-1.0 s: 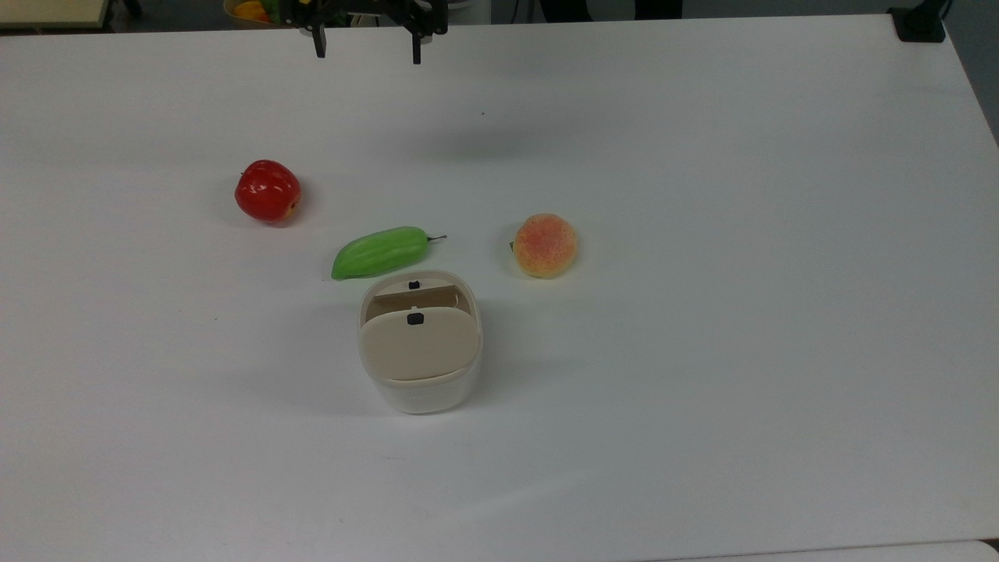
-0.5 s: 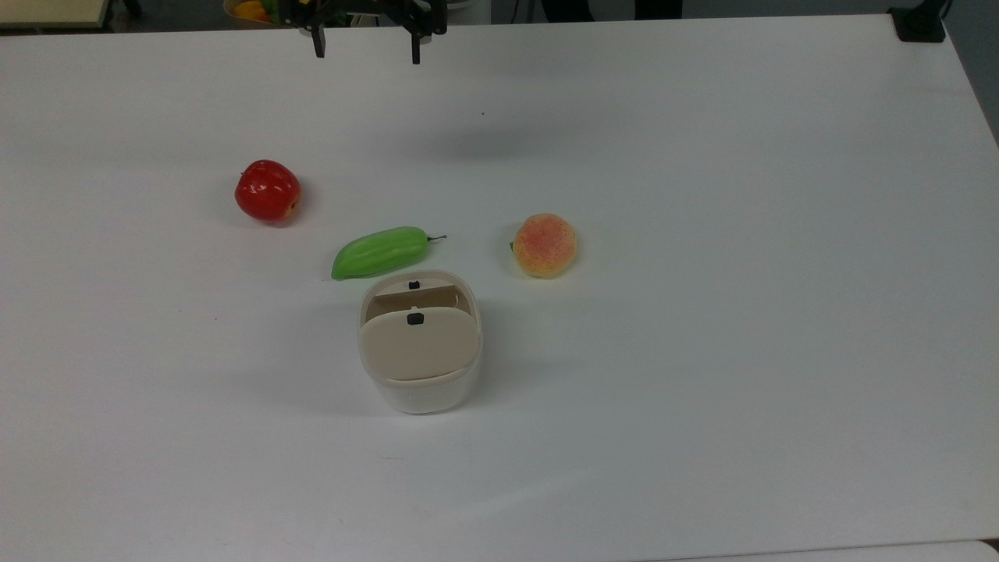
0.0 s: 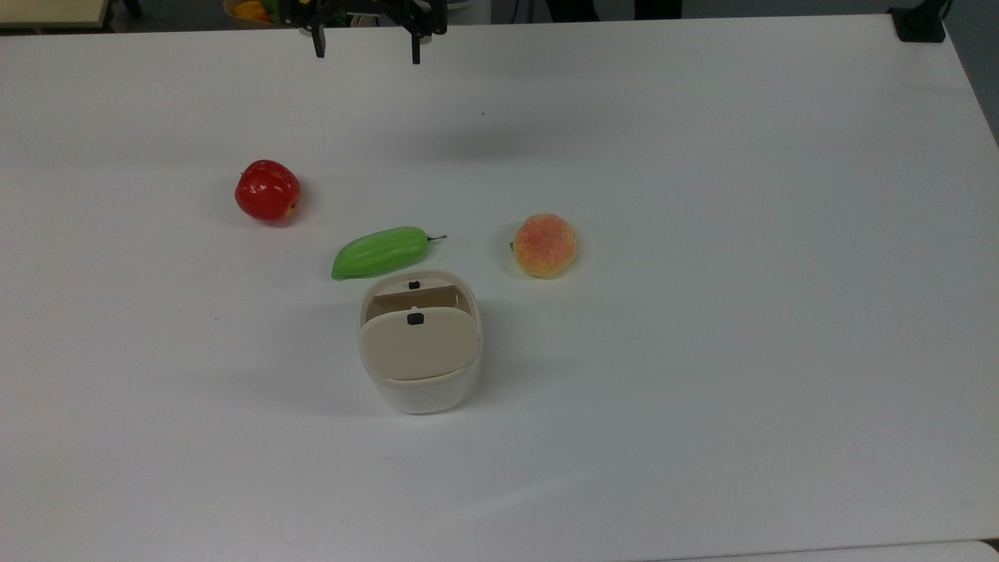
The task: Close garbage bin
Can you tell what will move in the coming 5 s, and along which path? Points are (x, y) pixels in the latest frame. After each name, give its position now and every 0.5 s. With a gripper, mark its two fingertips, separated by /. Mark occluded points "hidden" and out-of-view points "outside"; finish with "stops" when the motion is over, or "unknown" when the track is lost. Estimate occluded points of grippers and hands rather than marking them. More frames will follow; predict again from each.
gripper: (330, 63)/(415, 69) (353, 73)/(395, 76) (374, 77)/(375, 77) (375, 81)/(375, 81) (366, 90)/(367, 90) (354, 123)/(354, 124) (352, 156)/(353, 156) (361, 199)/(362, 199) (363, 285)/(364, 285) (376, 334)/(377, 334) (395, 327)/(396, 327)

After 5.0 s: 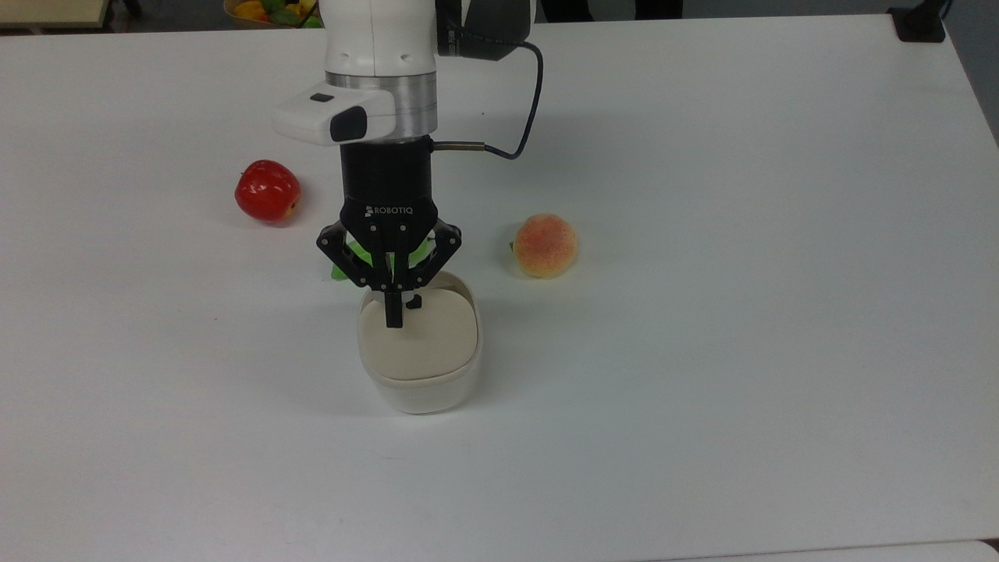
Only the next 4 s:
gripper: (394, 328)/(395, 328) (402, 300)/(403, 300) (407, 297)/(408, 297) (413, 302)/(414, 302) (413, 301)/(414, 301) (410, 223)/(410, 223) (403, 118)/(403, 118) (372, 91)/(403, 93) (336, 75)/(421, 83)

